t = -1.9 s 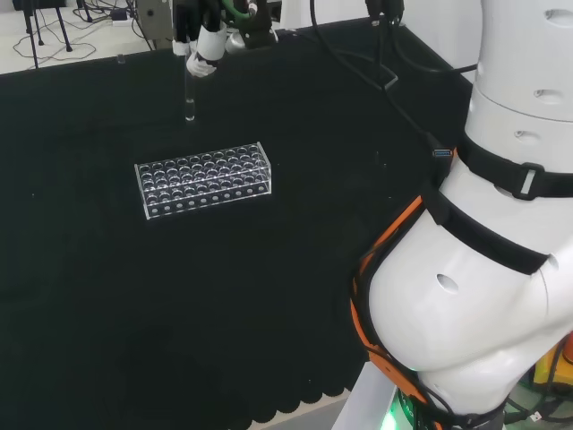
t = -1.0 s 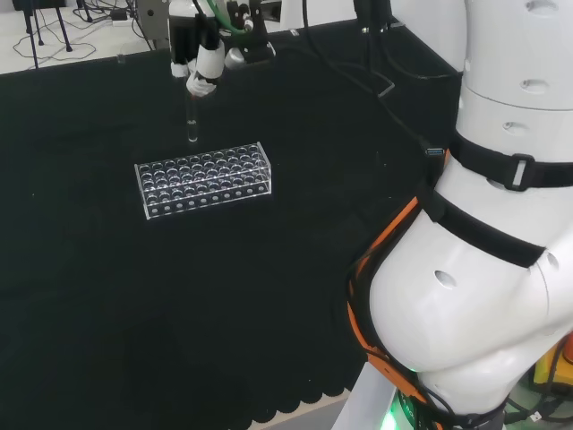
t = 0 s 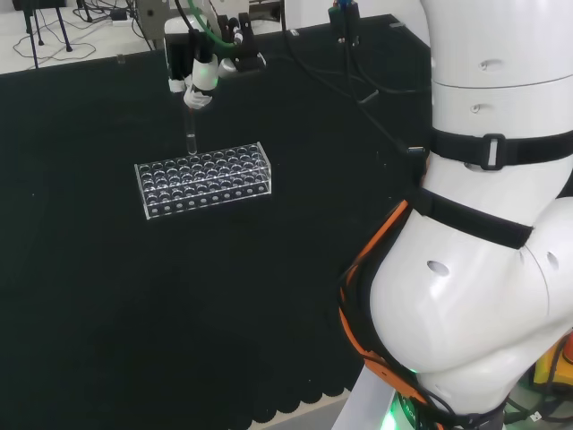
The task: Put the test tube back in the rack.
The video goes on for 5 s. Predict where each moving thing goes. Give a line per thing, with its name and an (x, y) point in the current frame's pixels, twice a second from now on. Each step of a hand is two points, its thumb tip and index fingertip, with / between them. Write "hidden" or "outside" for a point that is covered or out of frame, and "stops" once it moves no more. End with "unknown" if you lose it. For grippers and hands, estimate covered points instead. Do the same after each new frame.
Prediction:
clear glass test tube: (189, 119) (189, 119) (189, 121) (189, 126) (189, 130) (194, 132) stops
black and white robot hand: (194, 103)/(178, 88) (195, 101)/(179, 86) (194, 102)/(178, 88) (195, 107)/(178, 93) (194, 112)/(178, 98) (198, 114)/(182, 101) (197, 113)/(181, 101) (196, 115)/(180, 102) (196, 118)/(179, 105) stops

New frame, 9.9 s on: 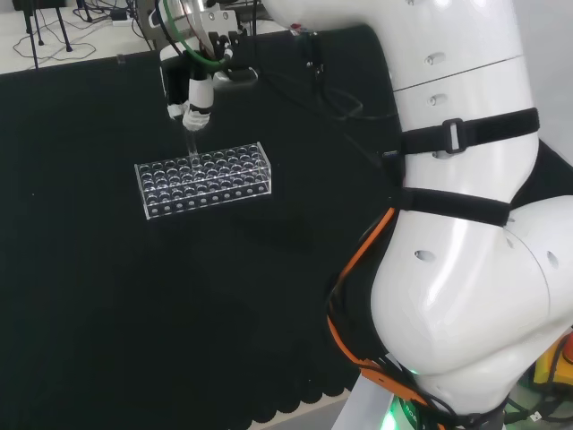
clear glass test tube: (191, 141) (195, 146) (199, 149) (201, 149) (201, 152) (201, 158) (201, 164) (202, 168) (201, 171) stops
black and white robot hand: (193, 125)/(177, 113) (200, 131)/(184, 119) (206, 133)/(190, 121) (209, 134)/(192, 121) (208, 136)/(192, 125) (206, 142)/(190, 130) (205, 149)/(189, 137) (204, 153)/(188, 142) (198, 157)/(185, 142) (185, 149)/(176, 129) (182, 122)/(172, 98)

